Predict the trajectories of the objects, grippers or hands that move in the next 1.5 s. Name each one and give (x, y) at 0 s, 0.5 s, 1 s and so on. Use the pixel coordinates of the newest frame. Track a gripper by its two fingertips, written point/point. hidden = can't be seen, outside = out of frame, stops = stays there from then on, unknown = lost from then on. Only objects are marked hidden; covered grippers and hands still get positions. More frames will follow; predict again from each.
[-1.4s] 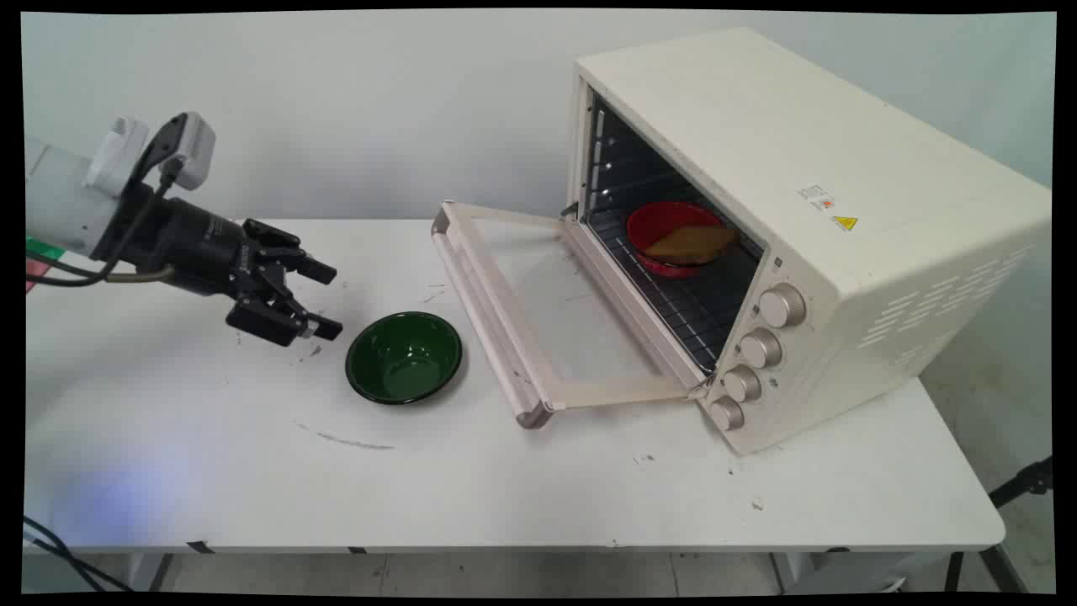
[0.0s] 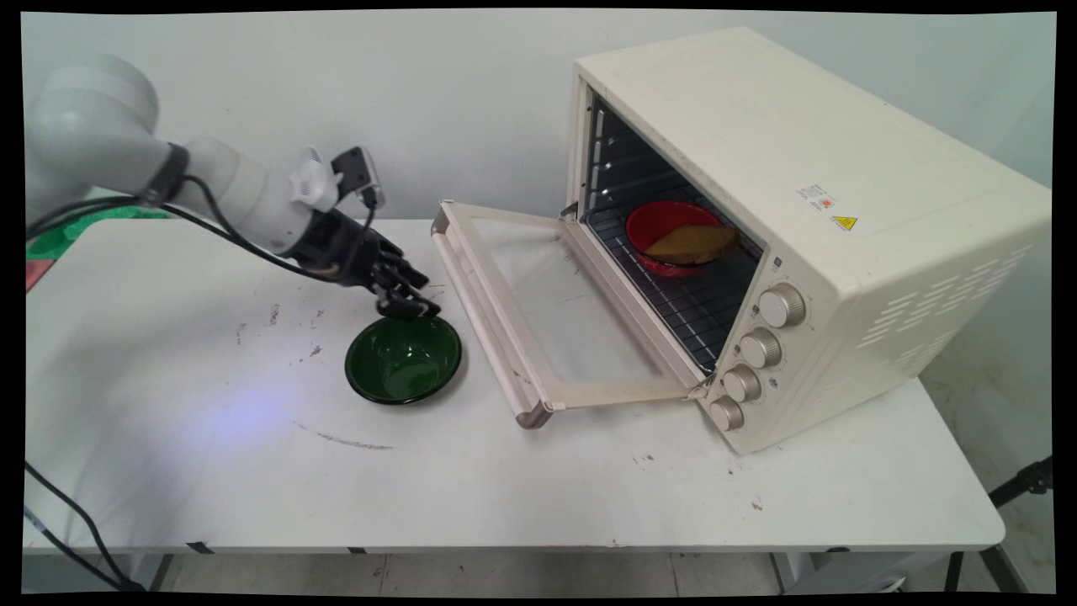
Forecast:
cream-framed glass oven door: (557, 311) (559, 304) (581, 279) (614, 246)
black robot gripper: (426, 281)/(439, 310) (452, 273)/(459, 295) (491, 234)/(487, 244) (530, 177)/(513, 175)

